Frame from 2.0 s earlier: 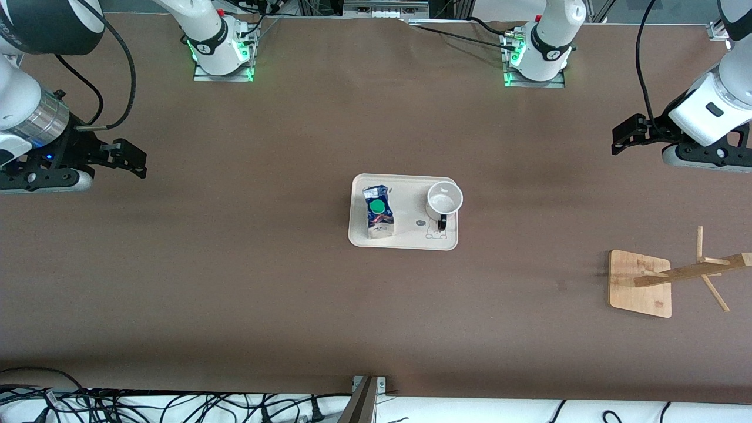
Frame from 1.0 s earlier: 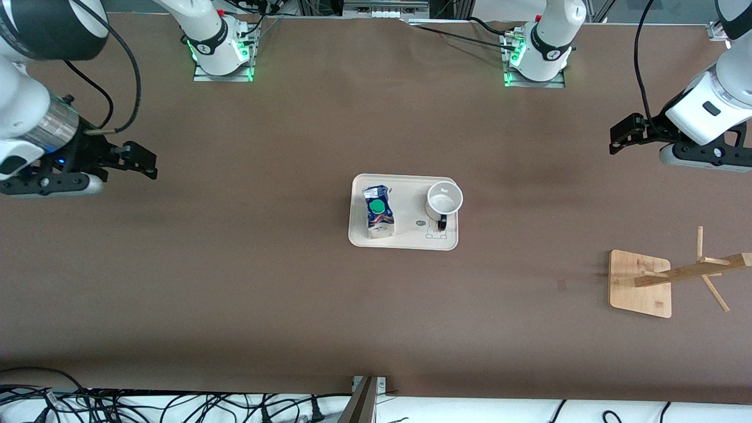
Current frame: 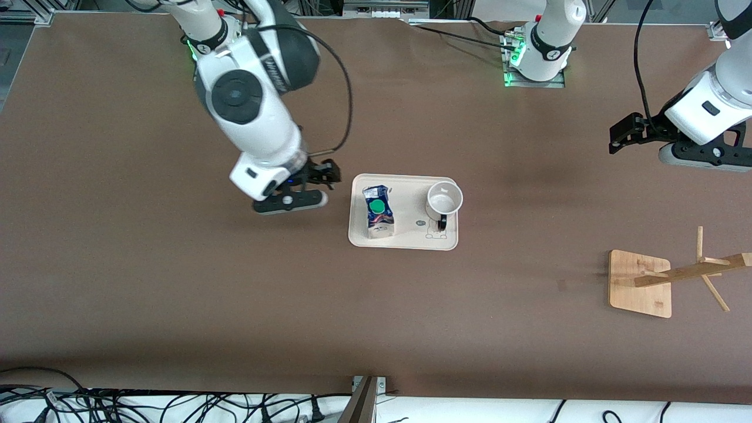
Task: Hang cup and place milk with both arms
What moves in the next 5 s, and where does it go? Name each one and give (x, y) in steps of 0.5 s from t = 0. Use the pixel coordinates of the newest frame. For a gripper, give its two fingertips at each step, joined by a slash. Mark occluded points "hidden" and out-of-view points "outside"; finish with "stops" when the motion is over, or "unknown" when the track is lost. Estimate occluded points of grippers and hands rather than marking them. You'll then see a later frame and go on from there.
blue and white milk carton: (378, 211) (378, 211) (378, 212) (378, 213) (377, 215) (336, 224) (268, 238) (214, 233) (204, 229) stops
robot's left gripper: (612, 150)/(658, 155) (612, 150)/(658, 155) (612, 150)/(658, 155) (612, 150)/(658, 155) (612, 150)/(658, 155) (612, 150)/(658, 155) (612, 150)/(658, 155) (612, 149)/(658, 155) (611, 149)/(658, 154) (598, 140)/(644, 147) (591, 172)/(636, 179)
robot's right gripper: (288, 191)/(328, 186) (354, 198)/(390, 194) (356, 203)/(392, 199) (357, 206)/(391, 201) (367, 206)/(383, 204) (349, 210)/(364, 208) (253, 234)/(272, 231) (191, 224)/(209, 221) (182, 225)/(199, 223) (174, 230)/(206, 226) (150, 228)/(190, 220)

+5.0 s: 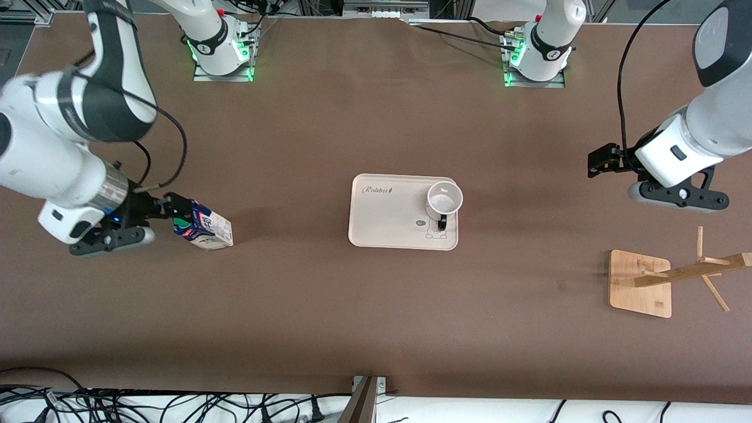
white smiley cup with black handle: (444, 202) (444, 202) (444, 202) (444, 202) (444, 202) (443, 202) (441, 203) (443, 205) (471, 218) (521, 234) (553, 245)
robot's left gripper: (591, 172)/(636, 180) (541, 195)/(583, 198) (463, 194)/(501, 201) (437, 196)/(467, 203) (426, 202)/(448, 205) (421, 198)/(437, 201) (422, 195)/(430, 196) (424, 197)/(427, 197) (461, 208)/(463, 209) (519, 226)/(521, 226) (541, 233)/(544, 233)
robot's right gripper: (149, 227)/(189, 218) (94, 167)/(141, 156) (84, 150)/(130, 140) (77, 152)/(125, 144) (72, 158)/(121, 150) (70, 163)/(118, 155) stops

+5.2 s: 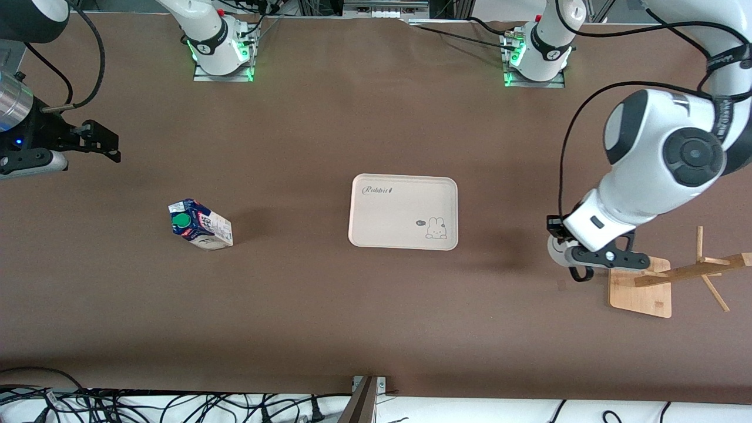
white smiley cup with black handle: (569, 250) (635, 256) (675, 244) (692, 241) (704, 239) (704, 239) (695, 259) (688, 260) (687, 261) (687, 270) (687, 271)
robot's left gripper: (560, 238)/(563, 239) (628, 243)/(632, 243) (669, 230)/(673, 231) (687, 227)/(691, 228) (697, 226)/(701, 227) (697, 226)/(701, 227) (694, 226)/(700, 228) (675, 222)/(711, 231) (629, 222)/(671, 232) (619, 221)/(661, 232) (613, 220)/(657, 232)

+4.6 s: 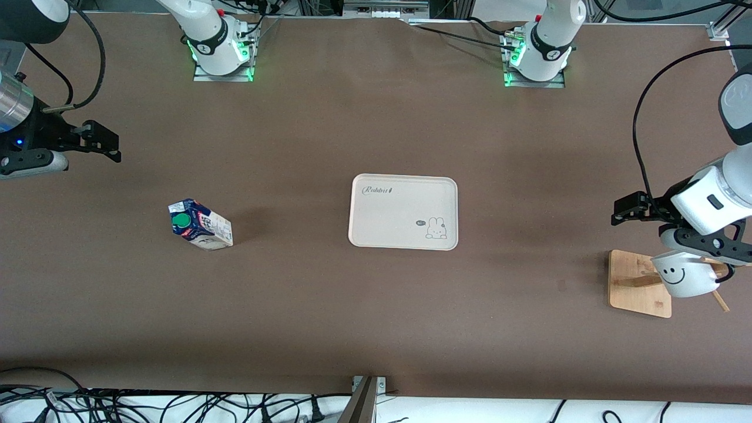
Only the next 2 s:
robot's left gripper: (614, 221)/(658, 232) (613, 219)/(657, 230) (601, 201)/(646, 212) (610, 178)/(656, 186) (617, 162)/(662, 164)

